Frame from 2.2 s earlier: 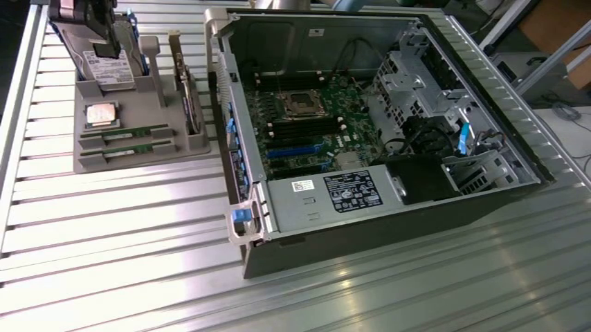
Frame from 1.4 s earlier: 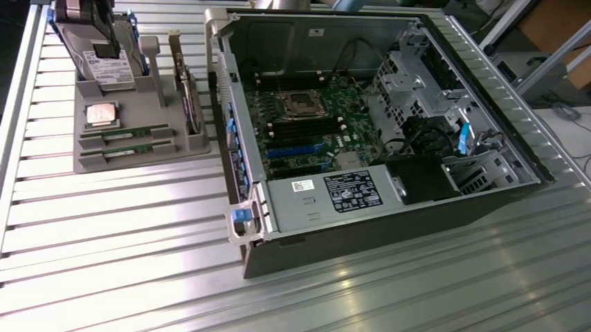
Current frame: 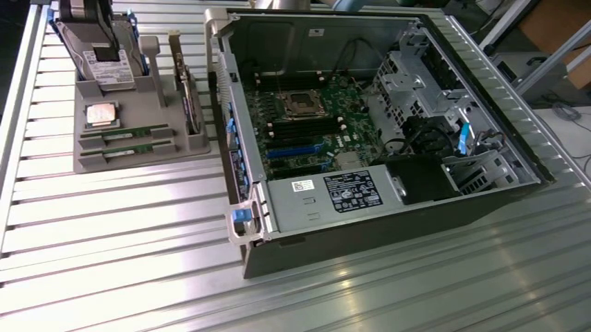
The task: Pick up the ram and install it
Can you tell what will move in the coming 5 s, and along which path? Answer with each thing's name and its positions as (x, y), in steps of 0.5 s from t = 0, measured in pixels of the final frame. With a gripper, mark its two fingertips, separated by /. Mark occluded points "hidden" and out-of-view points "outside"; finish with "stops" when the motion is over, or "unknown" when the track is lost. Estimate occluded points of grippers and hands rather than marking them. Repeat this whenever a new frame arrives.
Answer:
black robot gripper: (108, 61)/(108, 56) (108, 63)/(108, 59) (108, 65)/(108, 60) (109, 66)/(109, 62) (110, 68)/(110, 63) (110, 69)/(110, 64) (111, 70)/(111, 65) stops

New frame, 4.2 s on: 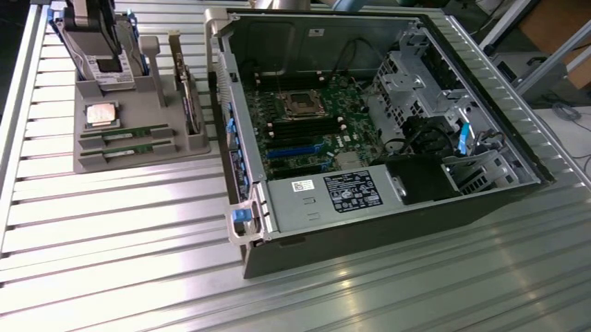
black robot gripper: (112, 72)/(112, 67) (112, 73)/(112, 68) (113, 75)/(113, 71) (114, 79)/(114, 75) (116, 84)/(116, 80) (118, 89)/(118, 85) (119, 92)/(119, 88) (120, 95)/(120, 91) (121, 98)/(121, 94) (123, 105)/(123, 101) (126, 115)/(126, 110)

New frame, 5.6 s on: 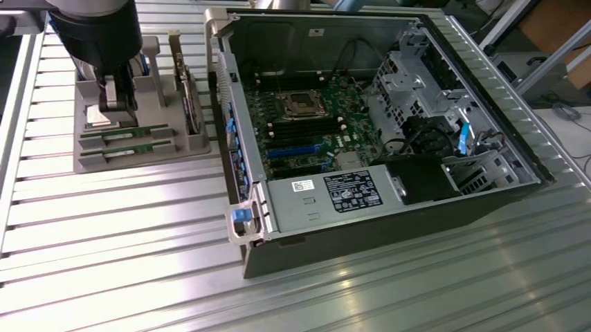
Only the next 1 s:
black robot gripper: (128, 126)/(128, 122) (129, 134)/(129, 129) (130, 138)/(130, 134)

